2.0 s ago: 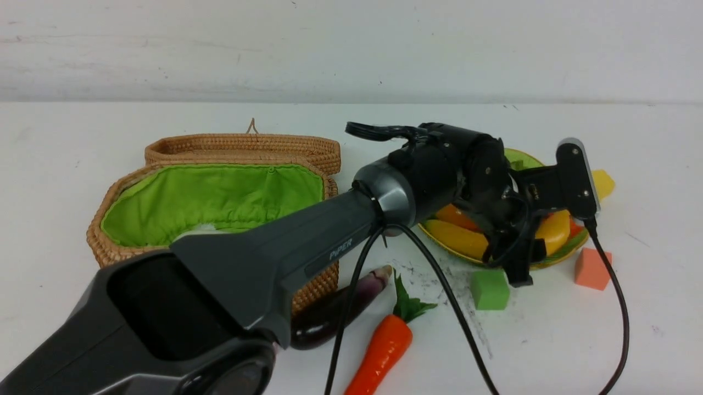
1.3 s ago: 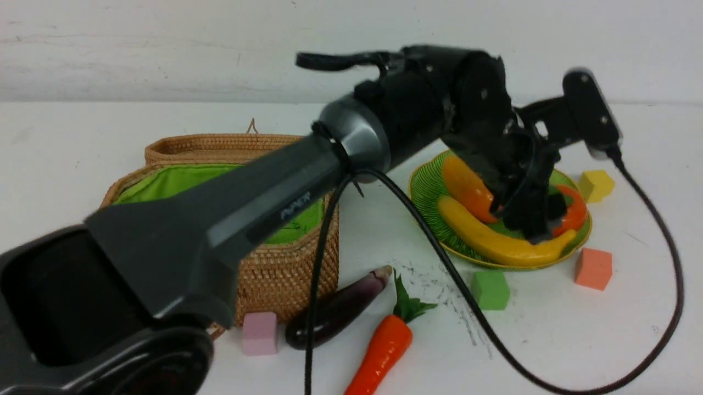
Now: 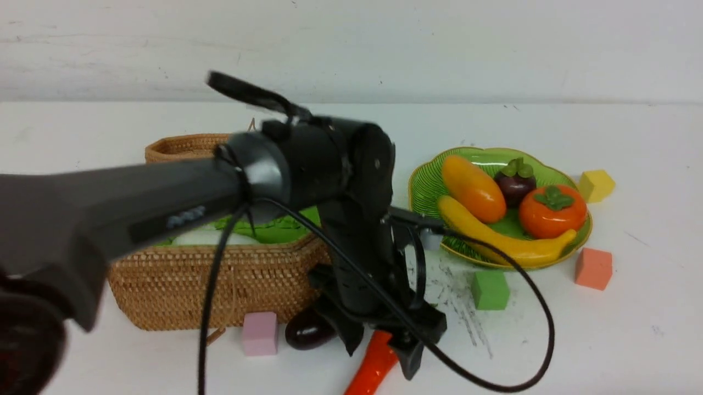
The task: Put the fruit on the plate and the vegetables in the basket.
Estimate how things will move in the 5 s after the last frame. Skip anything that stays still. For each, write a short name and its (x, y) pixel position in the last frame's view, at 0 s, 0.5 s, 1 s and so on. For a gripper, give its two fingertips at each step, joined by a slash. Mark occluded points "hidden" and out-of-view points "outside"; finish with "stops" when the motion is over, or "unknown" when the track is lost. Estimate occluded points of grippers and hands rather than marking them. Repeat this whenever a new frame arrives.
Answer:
orange carrot: (386, 341) (390, 353) (392, 286) (237, 162) (230, 181) hidden hidden hidden hidden hidden hidden
purple eggplant: (336, 311) (336, 311) (336, 311) (336, 311) (336, 311) (336, 311) (336, 311) (336, 311) (335, 313) (339, 318) (344, 289)
robot's left gripper: (362, 345)/(413, 371) (369, 383)/outside (373, 294)/(397, 312) (200, 158)/(221, 178) (208, 168)/(232, 201) (271, 149)/(312, 192) (401, 226)/(432, 270) (379, 253)/(410, 289) (381, 266)/(412, 301) (375, 279)/(400, 307) (415, 318)/(430, 335)

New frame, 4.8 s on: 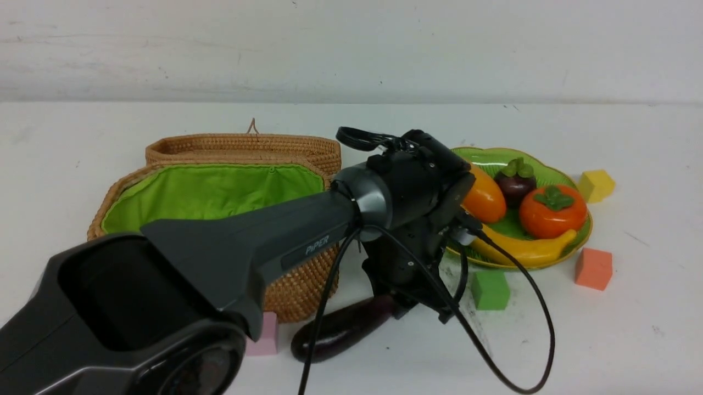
purple eggplant: (348, 325) (337, 236) (253, 177) (237, 212) (243, 211) stops
robot's left gripper: (390, 298)/(406, 314) (455, 276)/(471, 296) (288, 129)/(300, 148) (278, 156)/(291, 178) (266, 129)/(302, 164) (155, 45)/(155, 45) (90, 322)/(90, 322) (72, 342)/(72, 342) outside outside outside

